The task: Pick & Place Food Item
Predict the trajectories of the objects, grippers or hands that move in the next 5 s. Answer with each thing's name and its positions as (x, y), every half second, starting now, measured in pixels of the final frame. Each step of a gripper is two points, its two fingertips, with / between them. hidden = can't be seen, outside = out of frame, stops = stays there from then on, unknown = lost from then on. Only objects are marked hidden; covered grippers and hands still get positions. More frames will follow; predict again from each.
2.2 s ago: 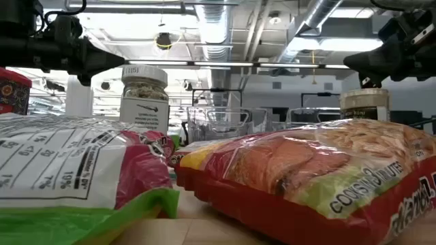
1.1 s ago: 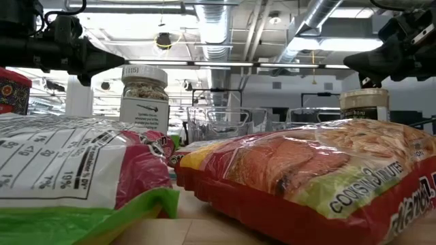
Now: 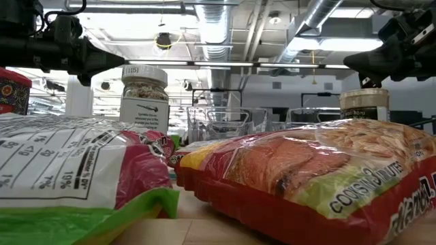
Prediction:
robot's left gripper: (124, 62)/(124, 62) (124, 62)/(124, 62) (124, 62)/(124, 62) (124, 62)/(124, 62) (124, 62)/(124, 62) (124, 62)/(124, 62) (124, 62)/(124, 62) (124, 62)/(124, 62) (113, 12)/(113, 12) outside outside

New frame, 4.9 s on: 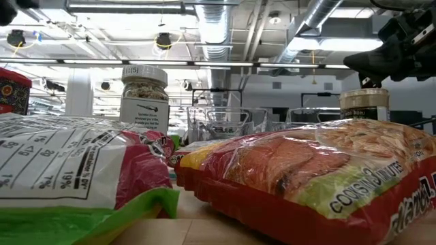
robot's left gripper: outside outside outside outside outside outside outside (16, 109)/(1, 98) (29, 110)/(11, 99) (34, 119)/(14, 110) (28, 137)/(9, 130)

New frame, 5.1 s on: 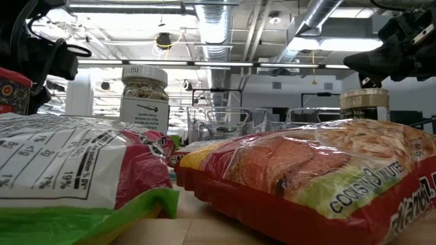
brown wrapped snack bar: hidden hidden hidden hidden hidden hidden hidden hidden (77, 2) (98, 2) (115, 16)
robot's left gripper: (28, 140)/(10, 135) (39, 146)/(21, 143) (36, 155)/(15, 157) (36, 157)/(14, 160) (33, 157)/(20, 159) (33, 157)/(21, 159) (33, 157)/(20, 159) (33, 149)/(19, 148) (68, 46)/(54, 17) outside (125, 23)/(129, 11)

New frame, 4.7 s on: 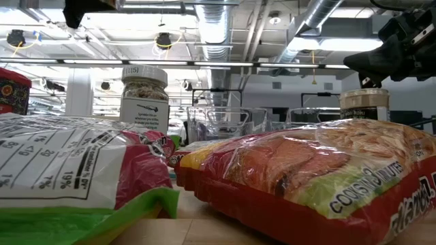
brown wrapped snack bar: (109, 2) (119, 22) hidden hidden hidden hidden hidden hidden hidden hidden hidden
robot's left gripper: (121, 7)/outside (127, 33)/(132, 23) (126, 85)/(133, 80) (116, 119)/(121, 118) (117, 116)/(121, 115) (123, 88)/(126, 82) (112, 58)/(114, 47) (65, 30)/(66, 15) (26, 25)/(25, 20) outside outside

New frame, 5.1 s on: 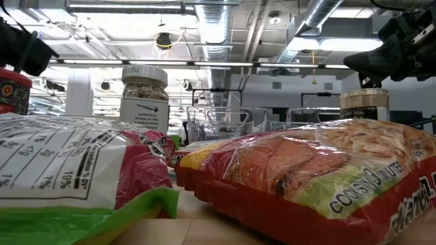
robot's left gripper: outside outside outside outside outside outside outside outside outside (8, 134)/(10, 133) (94, 64)/(95, 63)

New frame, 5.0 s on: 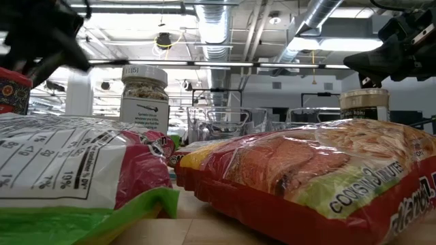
slim dark snack packet: (45, 69) (113, 2) (153, 1) (166, 1) (183, 3) (202, 25) (214, 76) (222, 117) (219, 129) (218, 131) (217, 131)
robot's left gripper: (94, 64)/(95, 63) outside outside outside outside outside (231, 65)/(232, 65) (232, 105)/(232, 104) (226, 120)/(226, 119) stops

